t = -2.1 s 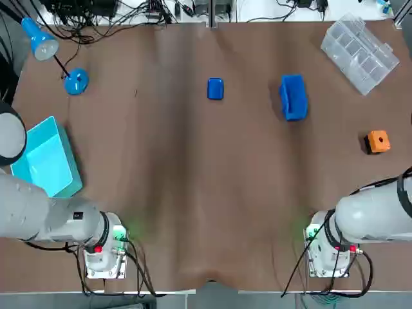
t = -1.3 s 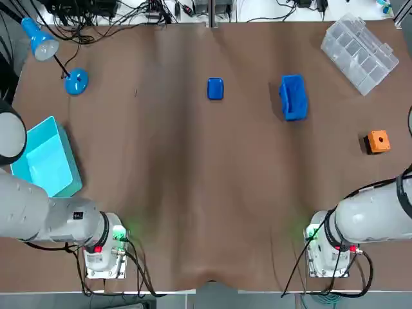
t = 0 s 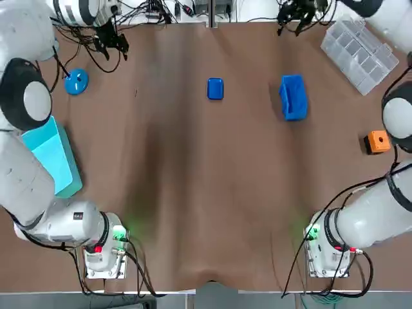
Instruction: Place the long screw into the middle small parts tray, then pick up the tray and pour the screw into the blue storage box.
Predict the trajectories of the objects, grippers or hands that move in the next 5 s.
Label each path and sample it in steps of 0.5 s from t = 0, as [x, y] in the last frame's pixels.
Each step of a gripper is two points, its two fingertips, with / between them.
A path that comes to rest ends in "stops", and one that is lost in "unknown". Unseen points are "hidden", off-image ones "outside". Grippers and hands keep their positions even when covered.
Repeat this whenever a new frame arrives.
left gripper: [108, 60]/[126, 60] [119, 74]/[136, 73] [123, 85]/[139, 83] [126, 89]/[141, 88] [128, 92]/[141, 91] [129, 94]/[142, 92] [130, 95]/[142, 93] [131, 96]/[141, 94] [133, 96]/[140, 95] stops
right gripper: [279, 35]/[297, 35] [266, 46]/[283, 48] [276, 47]/[293, 47] [285, 45]/[303, 44] [285, 43]/[304, 43] [283, 43]/[302, 42] [282, 43]/[300, 42] [282, 44]/[300, 43] [292, 36]/[311, 35] [303, 26]/[324, 24] [311, 19]/[333, 18]

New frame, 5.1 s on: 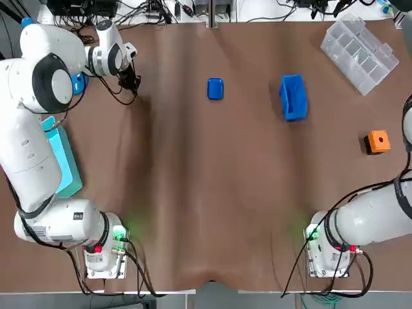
long dark screw: [136, 93] [135, 83] [152, 75] [177, 74] [197, 80] [208, 81] [213, 81] [214, 83] [216, 85] stops
left gripper: [135, 95]/[137, 95] [134, 84]/[136, 84] [151, 76]/[153, 76] [177, 75]/[179, 75] [196, 81]/[198, 81] [207, 83]/[209, 82] [212, 82]/[214, 82] [200, 74]/[207, 73] [178, 59]/[191, 57] [157, 44]/[176, 41] [114, 31]/[135, 28]
right gripper: [313, 18]/[335, 17] [312, 19]/[333, 18] [310, 23]/[331, 22] [304, 28]/[325, 26] [288, 33]/[307, 31] [273, 40]/[290, 39] [265, 44]/[281, 45] [253, 51]/[268, 53] [238, 60]/[251, 63] [223, 69]/[234, 74] [220, 79]/[229, 83]

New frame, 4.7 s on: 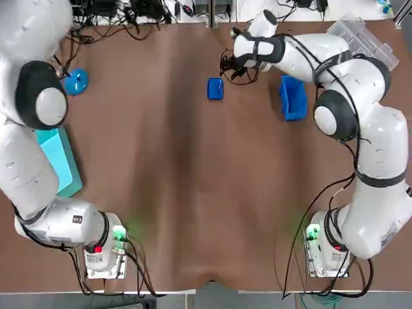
left gripper: [139, 34]/[160, 30] [97, 29]/[118, 27] [69, 25]/[92, 24] stops
right gripper: [220, 75]/[231, 80] [219, 82]/[228, 85] [219, 86]/[226, 90] [219, 88]/[226, 91] [219, 89]/[225, 92] [219, 89]/[224, 93] [219, 90]/[223, 93] [219, 91]/[222, 93] [219, 91]/[221, 92] [219, 89]/[221, 90] [219, 84]/[221, 85]

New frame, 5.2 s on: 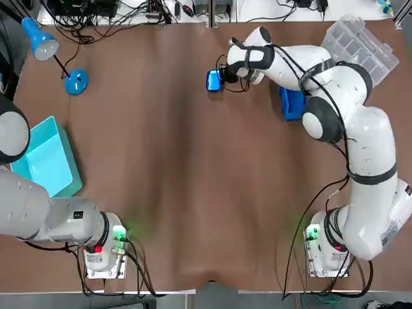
long dark screw: [216, 79] [228, 55] [253, 52] [276, 60] [288, 68] [299, 76] [303, 79] [306, 80] [308, 80] hidden hidden
small blue parts tray: [214, 80] [226, 57] [251, 53] [275, 60] [286, 68] [298, 76] [302, 78] [305, 79] [307, 79] [306, 76] [305, 75]
right gripper: [220, 82]/[221, 83] [233, 59]/[235, 60] [259, 54]/[260, 55] [283, 59]/[285, 60] [294, 66]/[296, 67] [305, 73]/[307, 74] [309, 73]/[311, 75] [311, 72]/[313, 74] [313, 71]/[315, 72] [311, 69]/[313, 70] [309, 67]/[311, 68]

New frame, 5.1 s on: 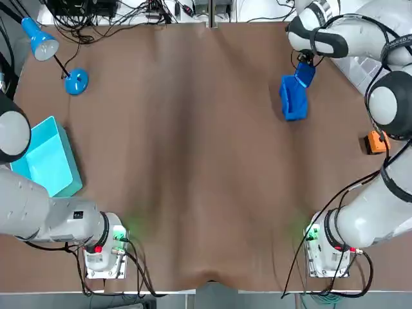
small blue parts tray: [305, 75] [304, 77] [303, 79] [302, 81] [298, 77] [293, 72] [289, 68] [259, 63] [227, 66] [210, 80] [207, 91]
right gripper: [309, 67]/[311, 68] [307, 69]/[309, 70] [305, 71]/[307, 72] [303, 73]/[305, 74] [299, 69]/[301, 70] [295, 65]/[297, 66] [292, 61]/[294, 62] [266, 57]/[268, 59] [234, 63]/[236, 64] [216, 79]/[218, 80] [212, 88]/[214, 90]

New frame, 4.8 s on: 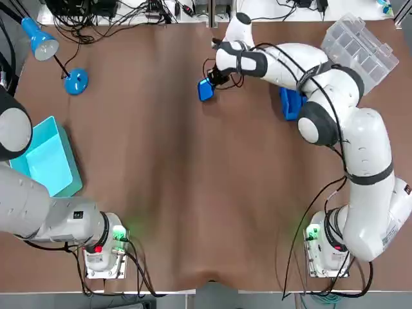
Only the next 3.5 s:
right gripper: [212, 88]/[214, 89] [212, 90]/[215, 92] [214, 83]/[222, 86] [236, 59]/[253, 60] [279, 21]/[299, 19] outside outside outside

